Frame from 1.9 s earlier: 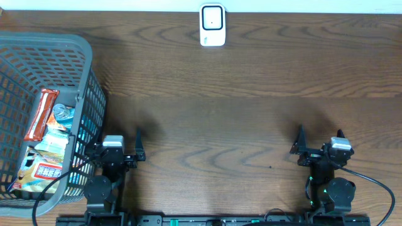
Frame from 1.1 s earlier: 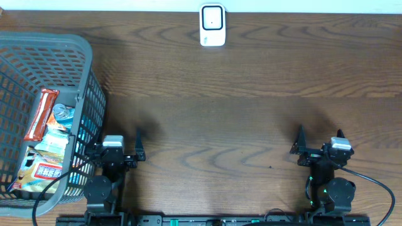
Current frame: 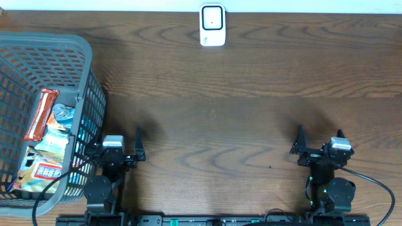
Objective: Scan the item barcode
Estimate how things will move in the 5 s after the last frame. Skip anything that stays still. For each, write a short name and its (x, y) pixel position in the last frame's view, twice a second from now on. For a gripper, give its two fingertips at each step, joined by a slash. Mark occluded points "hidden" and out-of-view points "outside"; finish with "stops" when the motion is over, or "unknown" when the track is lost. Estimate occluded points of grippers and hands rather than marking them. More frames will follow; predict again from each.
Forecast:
robot's left gripper: (108, 122)/(144, 125) (108, 122)/(144, 125) (108, 122)/(144, 125) (108, 122)/(143, 124) (112, 120)/(147, 124) (124, 117)/(158, 127) (131, 116)/(164, 131) (136, 91)/(168, 111) (158, 74)/(182, 101) (162, 61)/(183, 81) (136, 34)/(161, 43)

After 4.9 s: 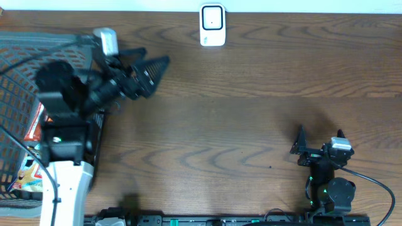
teal mouthwash bottle: hidden hidden (65, 116) (65, 116) (65, 116) (65, 116) (65, 113) (67, 109) stops
robot's left gripper: (151, 41)/(174, 55) (36, 57)/(69, 34) (27, 81)/(55, 52) (47, 128)/(55, 95) (68, 125)/(73, 94) (75, 116)/(78, 95) (74, 112)/(76, 98) (44, 98)/(46, 73) (50, 108)/(54, 72) (72, 112)/(79, 81) (81, 103)/(83, 93)

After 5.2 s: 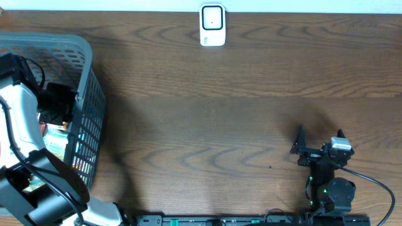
teal mouthwash bottle: (68, 107) (60, 83) (94, 62) (196, 80) (221, 96) hidden hidden hidden hidden (212, 113) (212, 113)
robot's left gripper: (81, 103)/(83, 92) (55, 80)/(58, 68) (87, 66)/(93, 56) (205, 78)/(216, 75) (231, 97)/(240, 101) (224, 97)/(231, 105) (216, 103)/(224, 112) (207, 102)/(222, 118) (210, 93)/(229, 111) (209, 72)/(238, 90) (52, 70)/(90, 45)

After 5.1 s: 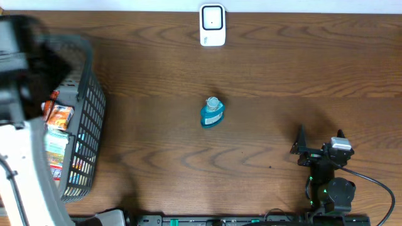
small orange and white packet: (60, 117) (60, 117) (60, 117) (61, 116) (62, 113) (60, 109) (56, 90) (52, 52) (172, 68) (261, 101) hidden
robot's left gripper: (27, 85)/(59, 52) (45, 130)/(55, 99) (54, 124)/(62, 95) (59, 119)/(64, 100) (58, 118)/(63, 98) (64, 113)/(66, 109) (43, 96)/(44, 94) (52, 57)/(53, 56) (190, 57)/(192, 57) (265, 100)/(267, 100) (255, 114)/(257, 113)

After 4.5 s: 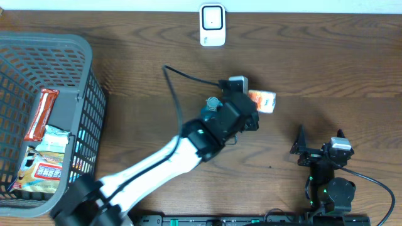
small orange and white packet: (261, 101) hidden hidden hidden hidden (246, 121) stops
yellow snack bag: (41, 171) (41, 171) (41, 171) (41, 171) (41, 171) (41, 171) (41, 171) (41, 173) (41, 174) (40, 169) (40, 120)
robot's left gripper: (265, 100)/(267, 100) (255, 114)/(257, 113) (247, 115)/(266, 111) (266, 116)/(293, 120) (171, 35)/(210, 31) (21, 105)/(41, 71) (45, 165)/(52, 135) (51, 187)/(53, 158) (59, 189)/(60, 160) (57, 173)/(57, 171) (27, 123)/(27, 121)

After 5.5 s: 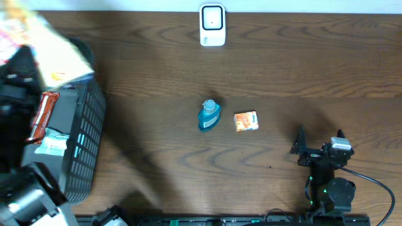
yellow snack bag: (39, 44) (164, 47) (193, 61) (160, 69) (172, 92) (180, 100) (183, 102) stops
robot's left gripper: (29, 43)/(30, 42) (193, 42)/(194, 42) (199, 59)/(200, 59) (165, 67)/(167, 67) (176, 86)/(177, 86) (184, 93)/(185, 92) (183, 95)/(193, 93) (164, 80)/(190, 75) (75, 58)/(115, 42) (18, 119)/(36, 82) (48, 150)/(54, 120)

